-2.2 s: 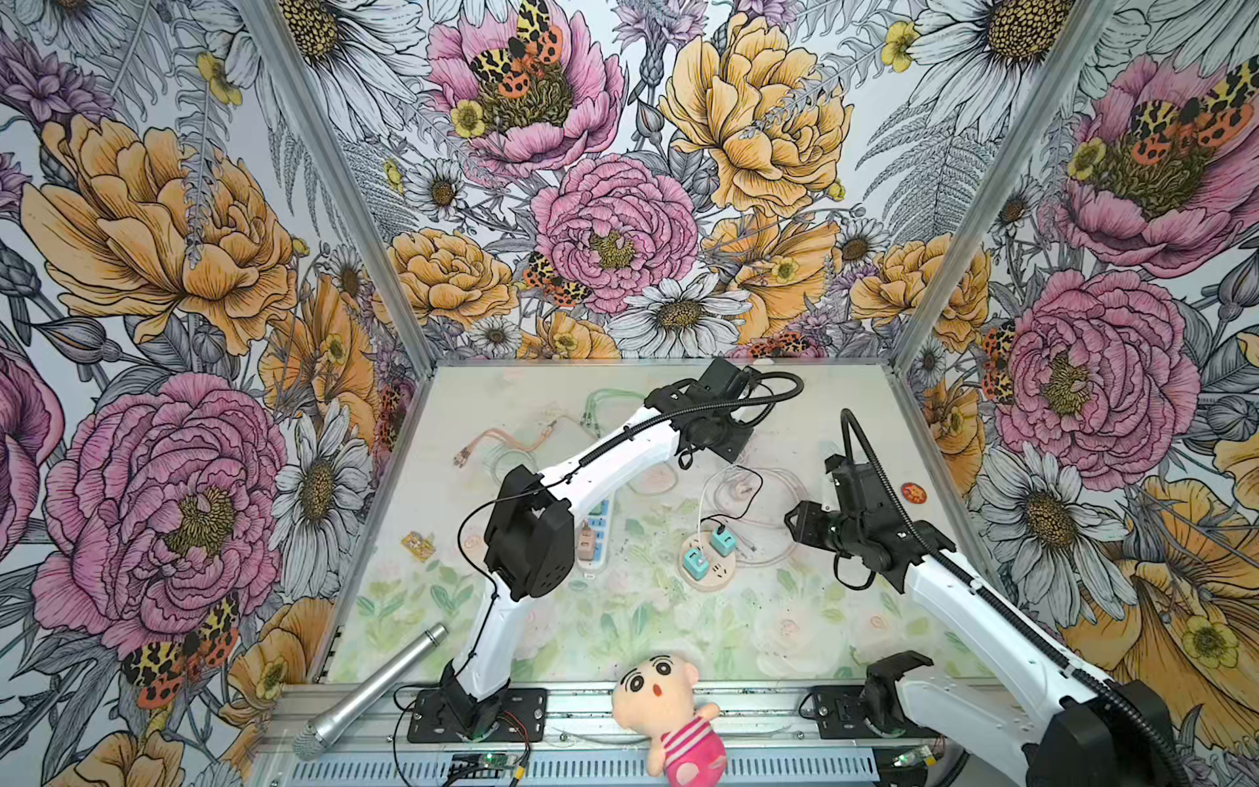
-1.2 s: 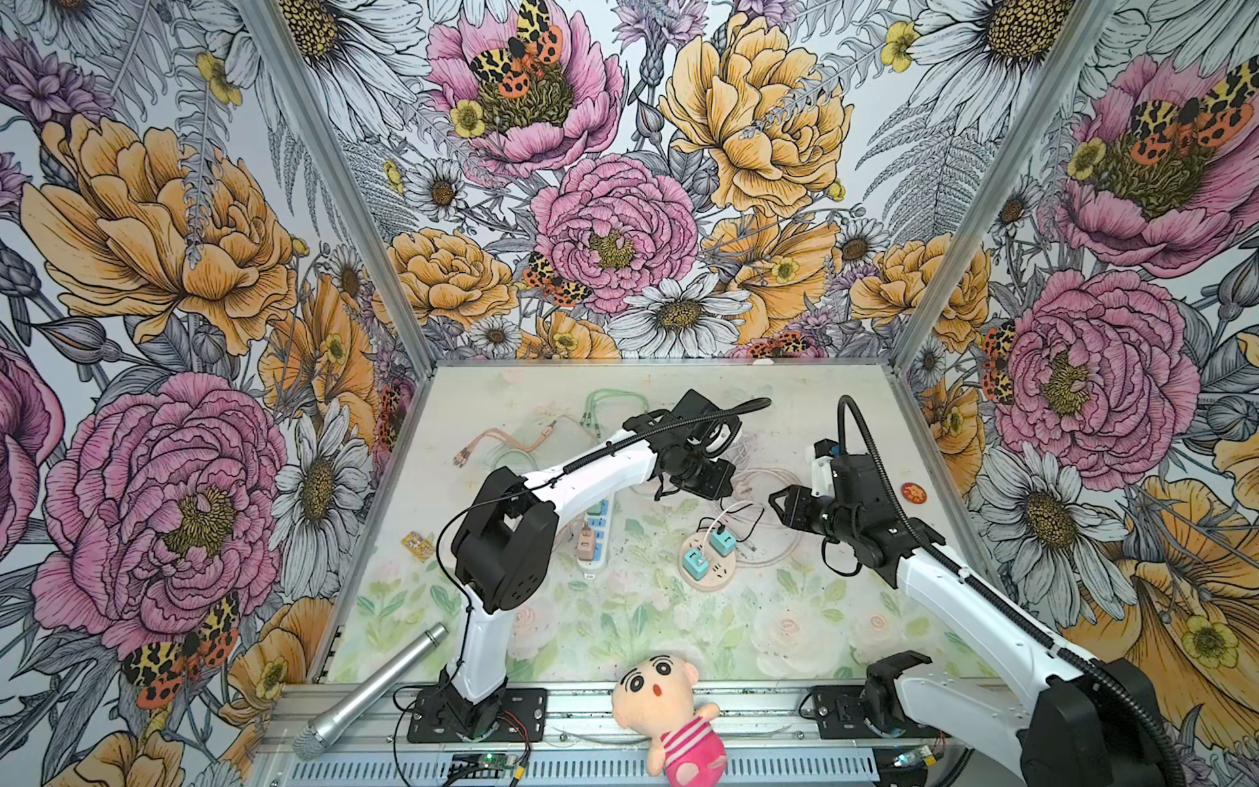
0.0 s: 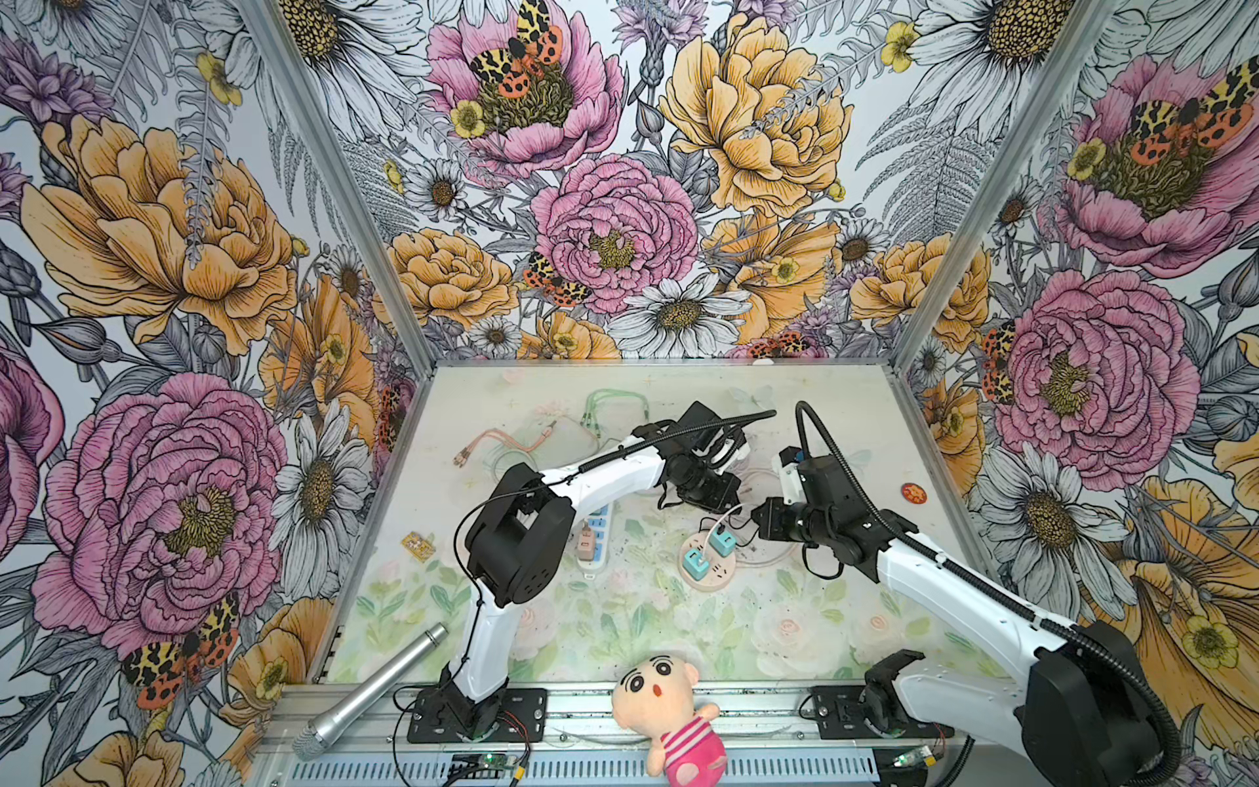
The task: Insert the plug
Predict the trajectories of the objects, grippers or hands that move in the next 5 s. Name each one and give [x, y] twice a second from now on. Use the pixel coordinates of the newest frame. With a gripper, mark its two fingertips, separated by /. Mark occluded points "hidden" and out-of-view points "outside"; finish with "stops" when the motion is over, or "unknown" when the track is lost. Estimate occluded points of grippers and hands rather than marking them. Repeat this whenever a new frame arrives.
thin black cable: [732, 527] [739, 529] [746, 531] [745, 531] [744, 531] [742, 533] [740, 533] [740, 533] [740, 535] [744, 541] [759, 547]
left gripper: [728, 512]/[740, 504] [742, 510]/[752, 503] [755, 508]/[765, 502] [758, 504]/[767, 498] [761, 500]/[769, 495] [761, 500]/[769, 494] [759, 502]/[767, 496] [751, 504]/[761, 496] [748, 498]/[757, 490] [732, 474]/[748, 464] [730, 453]/[753, 445]
right gripper: [751, 514]/[757, 527] [751, 487]/[755, 502] [751, 460]/[753, 476] [758, 489]/[761, 503] [764, 518]/[770, 530] [751, 531]/[757, 543] [748, 519]/[753, 533] [738, 519]/[744, 533] [749, 515]/[755, 529] [755, 555]/[761, 565] [799, 569]/[803, 580]

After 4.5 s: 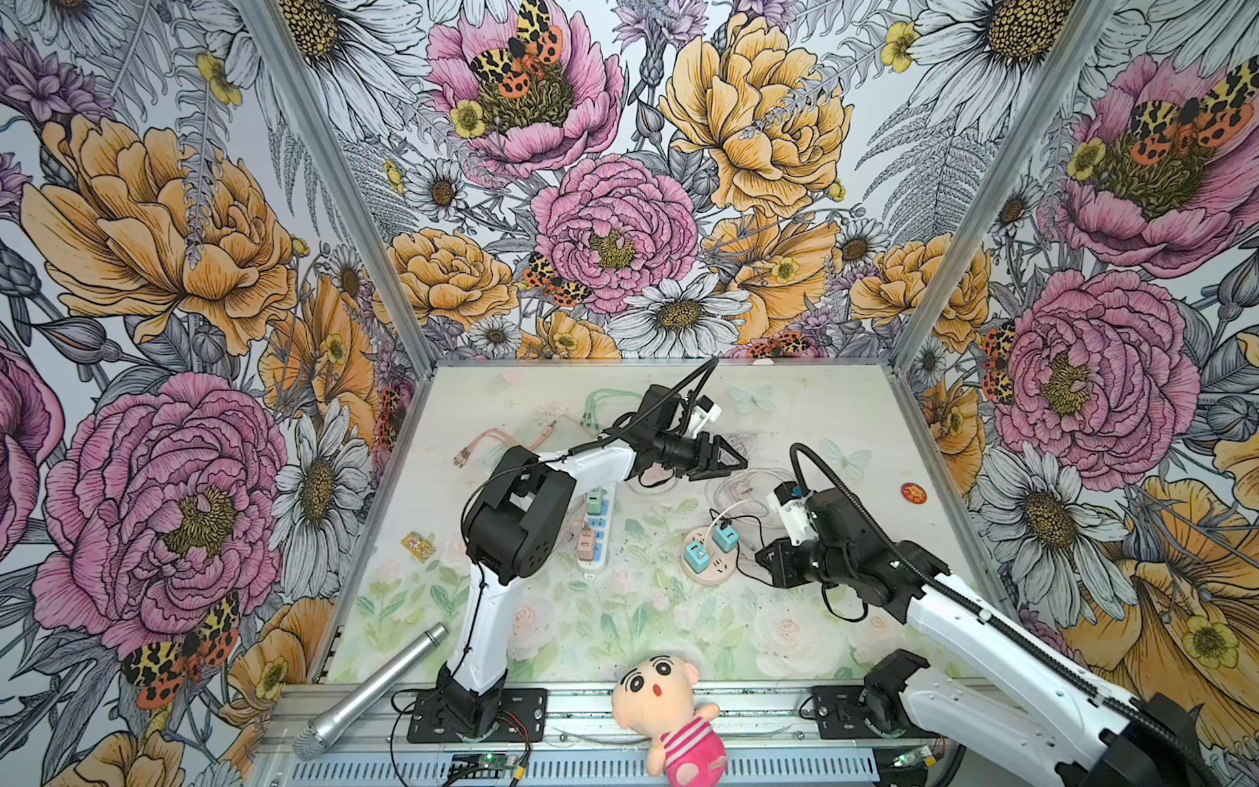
thin black cable: [744, 541] [759, 547] [765, 528] [769, 513] [771, 519] stops
left gripper: [732, 474]/[748, 464] [730, 453]/[753, 445] [707, 453]/[726, 444] [682, 451]/[697, 440] [639, 440]/[649, 422] [539, 451]/[546, 437] [466, 487]/[479, 482] [441, 497]/[459, 495] [449, 489]/[470, 487] stops
right gripper: [755, 555]/[761, 565] [799, 569]/[803, 580] [808, 520]/[810, 533] [816, 477]/[816, 491] [815, 468]/[817, 480] [823, 457]/[824, 471] [827, 475]/[826, 489] [823, 483]/[821, 500] [814, 486]/[812, 506] [814, 455]/[809, 485] [814, 458]/[809, 487]

